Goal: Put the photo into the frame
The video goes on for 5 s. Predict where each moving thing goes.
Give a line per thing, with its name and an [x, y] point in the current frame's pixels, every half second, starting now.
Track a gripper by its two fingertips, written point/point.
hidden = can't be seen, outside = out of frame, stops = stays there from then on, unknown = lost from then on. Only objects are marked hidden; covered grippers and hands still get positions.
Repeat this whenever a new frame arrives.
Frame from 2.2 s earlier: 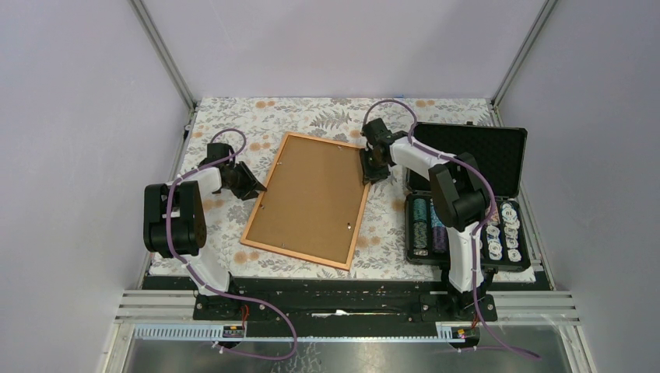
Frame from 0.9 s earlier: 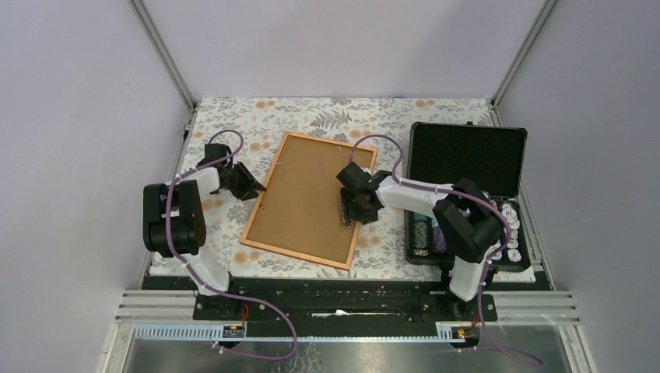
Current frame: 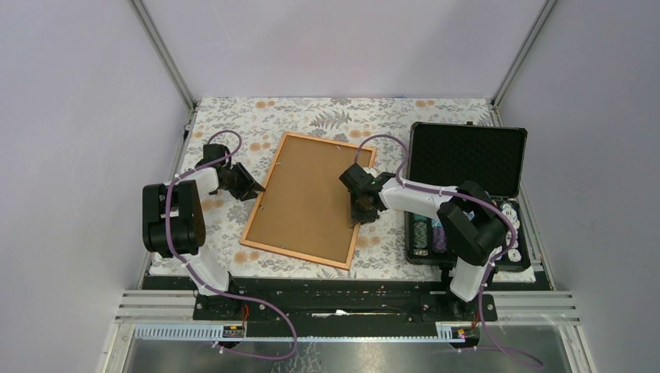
wooden picture frame with sunset photo: [313, 197] [312, 187] [312, 179] [315, 178] [315, 178] [315, 177] [315, 176] [313, 173] [314, 167] [333, 156] [334, 150]
robot's left gripper: [259, 195]/[264, 190] [257, 198]/[268, 184] [255, 182]/[273, 168] [301, 179]/[323, 183] [351, 245]/[368, 270] [348, 229]/[360, 248] [345, 222]/[350, 231] [346, 219]/[348, 224] [341, 207]/[345, 212] [337, 199]/[344, 204] [320, 186]/[327, 190]
robot's right gripper: [355, 222]/[361, 222] [361, 202]/[365, 202] [360, 192]/[364, 192] [364, 187]/[368, 187] [363, 189]/[368, 189] [363, 188]/[367, 188] [362, 186]/[366, 187] [362, 182]/[366, 182] [353, 151]/[380, 153] [368, 139]/[397, 142] [371, 144]/[401, 148]

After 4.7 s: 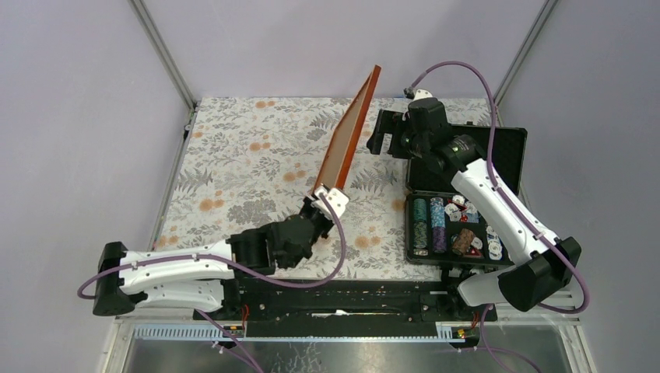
wooden picture frame with sunset photo: [341, 150] [328, 149] [317, 145] [313, 155] [312, 162] [314, 159] [314, 161] [312, 170] [310, 170] [325, 172] [327, 171]
robot's left gripper: [332, 196]/[338, 201] [306, 180]/[313, 183] [279, 178]/[284, 177] [273, 198]/[275, 195] [275, 210]/[276, 206] [274, 208]/[277, 203] [270, 213]/[274, 204] [248, 229]/[261, 211] [230, 194]/[245, 177] [223, 185]/[240, 168] [228, 178]/[245, 162]
robot's right gripper: [369, 143]/[398, 146] [375, 141]/[404, 145] [376, 143]/[405, 147] [375, 152]/[404, 155] [375, 173]/[403, 175] [343, 227]/[368, 215] [335, 220]/[358, 205] [325, 228]/[337, 210] [322, 226]/[326, 220] [313, 226]/[320, 223] [319, 208]/[319, 208]

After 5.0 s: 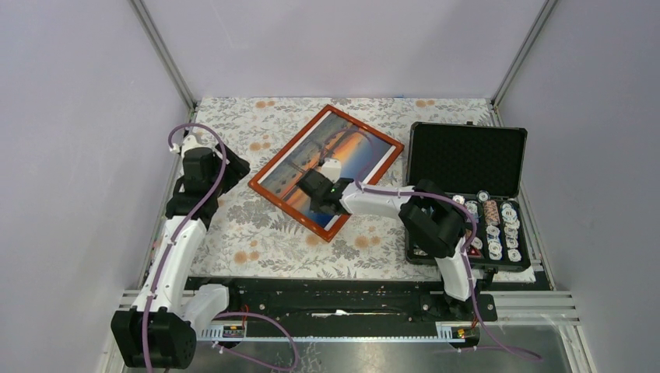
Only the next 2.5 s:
wooden picture frame with sunset photo: [327, 171] [327, 171] [327, 171] [330, 167] [339, 159] [353, 152]
robot's left gripper: [228, 178]/[246, 162] [232, 177]/[253, 162] [253, 218]/[270, 197] [270, 201]/[281, 178] [282, 185]/[296, 165] [300, 175]/[315, 157]
robot's right gripper: [320, 206]/[320, 206] [321, 204]/[336, 201] [336, 212]/[363, 208] [329, 214]/[355, 213] [313, 217]/[330, 217] [321, 209]/[344, 209]

